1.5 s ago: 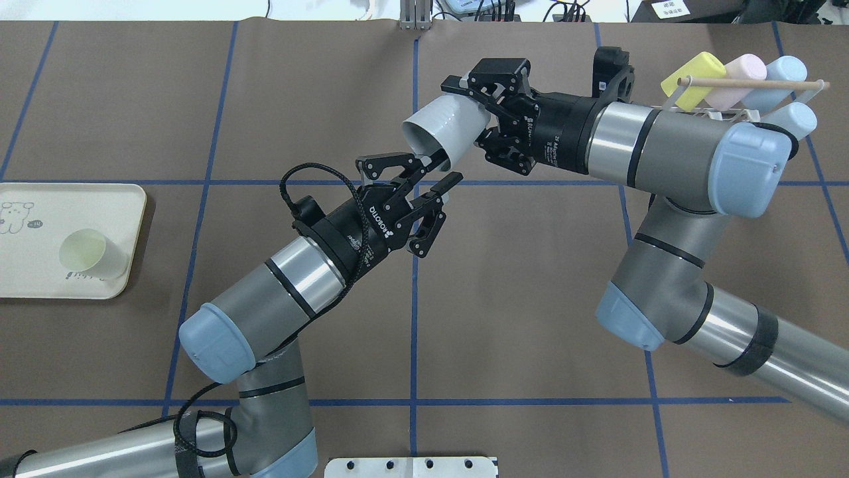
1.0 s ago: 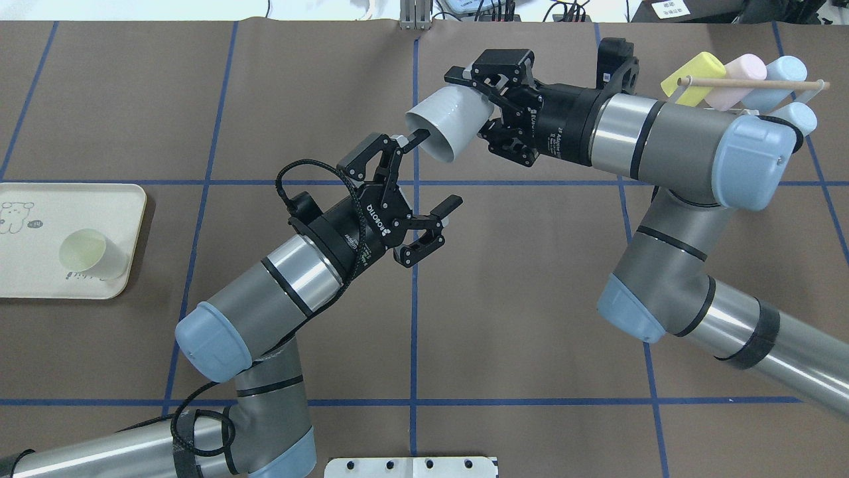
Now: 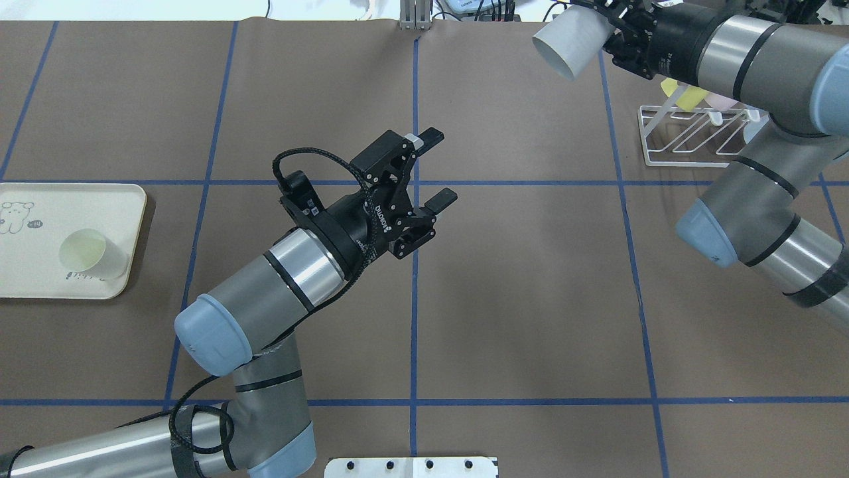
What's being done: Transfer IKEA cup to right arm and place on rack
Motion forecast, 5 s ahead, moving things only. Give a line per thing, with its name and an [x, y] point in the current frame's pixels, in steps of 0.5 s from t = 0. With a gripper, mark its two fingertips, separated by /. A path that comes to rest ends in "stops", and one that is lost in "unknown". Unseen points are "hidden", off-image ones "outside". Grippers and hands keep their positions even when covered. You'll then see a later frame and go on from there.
grey cup: [573, 40] [625, 43] [676, 46] [720, 54] [756, 66] [792, 78] [784, 86] [774, 94] [762, 104] [749, 116] [739, 126]
robot's left gripper: [453, 188]/[442, 133] [426, 164]/[449, 110] [379, 157]/[410, 110] [346, 159]/[384, 119] [324, 163]/[362, 124] [316, 169]/[354, 132] [314, 171]/[352, 133] [313, 171]/[351, 134] [313, 171]/[351, 134] [313, 171]/[351, 134] [305, 170]/[344, 132]
robot's right gripper: outside/[589, 32] [636, 18]/[655, 38] [680, 19]/[705, 33] [718, 18]/[748, 29] [763, 40]/[798, 43] [777, 51]/[814, 53] [764, 62]/[800, 63] [754, 72]/[790, 73] [748, 79]/[784, 80] [746, 84]/[792, 84] [740, 83]/[790, 81]

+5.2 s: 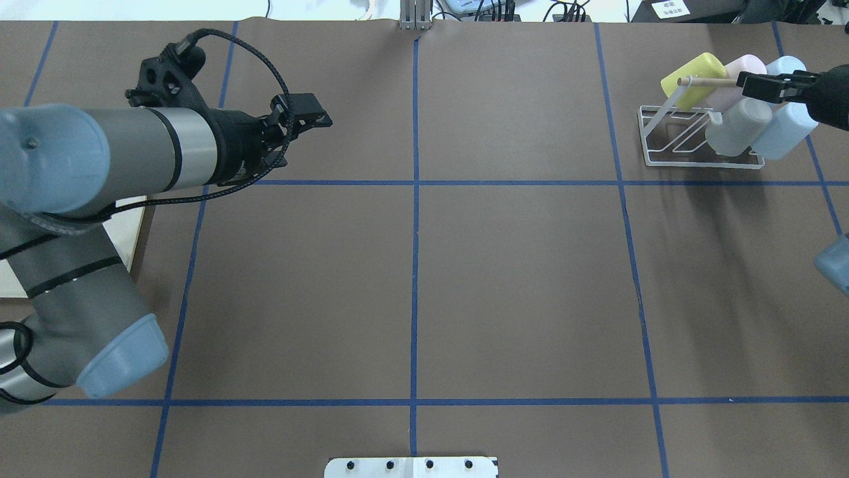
cream white cup: hidden hidden [93, 254] [93, 254] [93, 254] [93, 254] [93, 254] [93, 254] [81, 236] [69, 219] [90, 180]
robot's left gripper: [286, 157]/[327, 121] [201, 118]/[251, 89] [93, 142]/[151, 131] [24, 194]/[83, 191] [29, 213]/[85, 208] [35, 229]/[88, 224] [38, 243]/[90, 240] [44, 254]/[92, 251] [70, 256]/[77, 256] [57, 250]/[58, 250] [44, 179]/[45, 179]
robot's right gripper: [739, 78]/[788, 77] [721, 65]/[772, 70] [642, 82]/[685, 100] [556, 129]/[598, 148] [541, 144]/[583, 162] [538, 147]/[581, 164] [537, 148]/[580, 165] [537, 148]/[580, 166] [538, 149]/[580, 166] [536, 148]/[579, 165] [531, 144]/[570, 164]

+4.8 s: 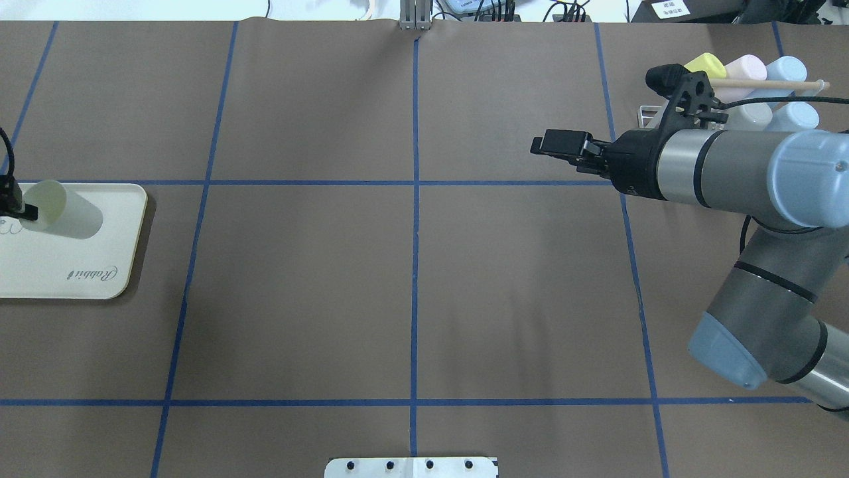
cream white cup: [62, 210] [119, 147] [176, 84] [244, 75] [294, 98] [332, 128] [389, 135] [415, 138] [427, 146] [436, 153] [444, 154]
robot's left gripper: [36, 220]/[37, 219] [77, 136]/[78, 135] [148, 96]/[149, 94] [225, 96]/[225, 95] [295, 131]/[294, 129] [337, 161]/[337, 160] [389, 169]/[388, 167] [414, 170]/[413, 169] [430, 183]/[429, 182] [435, 186]/[435, 185] [449, 186]/[448, 184]
robot's right gripper: [534, 147]/[576, 164] [526, 139]/[562, 165] [520, 132]/[543, 169] [517, 134]/[533, 175] [490, 127]/[503, 172] [467, 109]/[477, 162] [452, 100]/[460, 158] [447, 103]/[456, 160] stops

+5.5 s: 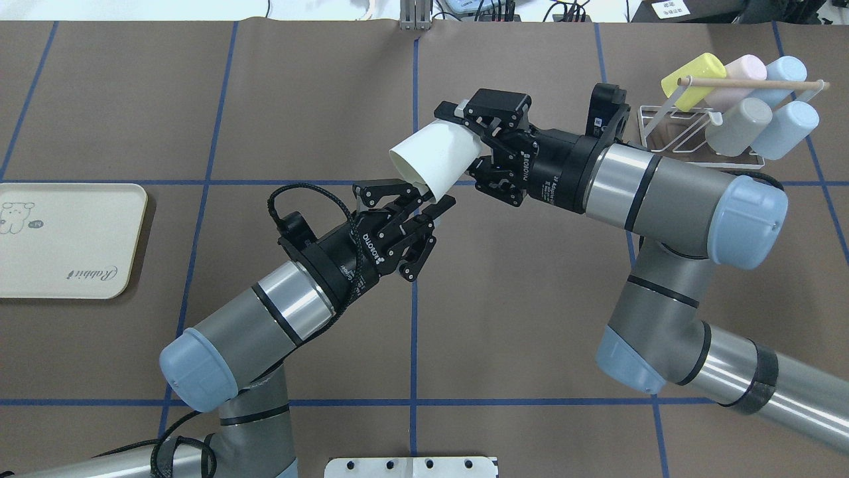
cream white cup: [436, 157] [442, 148] [476, 108] [552, 41] [618, 13] [669, 22] [727, 58] [729, 95] [727, 109] [706, 127] [700, 125]
robot's left gripper: [449, 191]/[447, 184] [447, 217]/[427, 162] [446, 217]/[426, 160] [439, 209]/[430, 158] [425, 194]/[435, 148] [400, 191]/[428, 152] [372, 188]/[411, 152] [367, 190]/[405, 155] [367, 191]/[405, 156] [367, 191]/[405, 156] [354, 180]/[395, 148]
robot's right gripper: [440, 108]/[448, 155] [441, 106]/[448, 146] [484, 54]/[489, 95] outside/[571, 27] outside outside/[725, 7] [724, 33]/[761, 40] [711, 73]/[748, 77] [712, 84]/[749, 86] [696, 93]/[746, 94] [713, 90]/[761, 90]

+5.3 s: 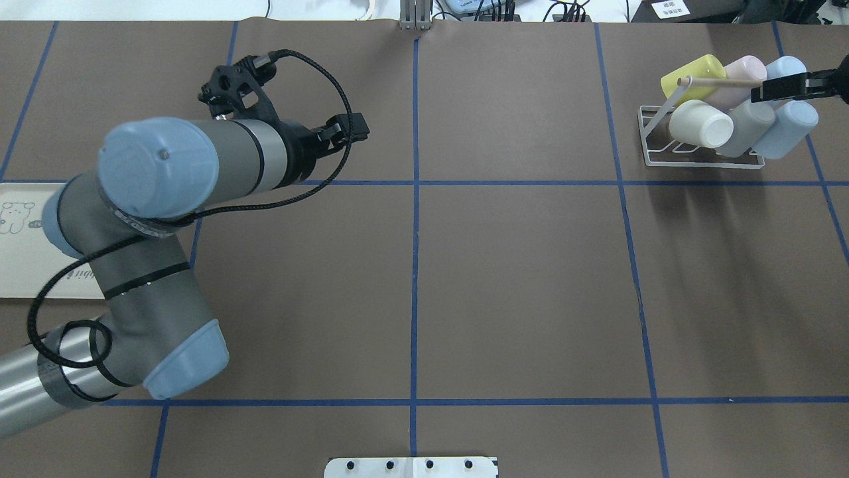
robot's left gripper: [317, 161]/[364, 135] [215, 130]/[273, 121] [75, 123]/[134, 130] outside outside outside outside outside stops
robot's right gripper: [751, 97]/[800, 93] [824, 122]/outside outside outside outside outside outside outside outside outside outside

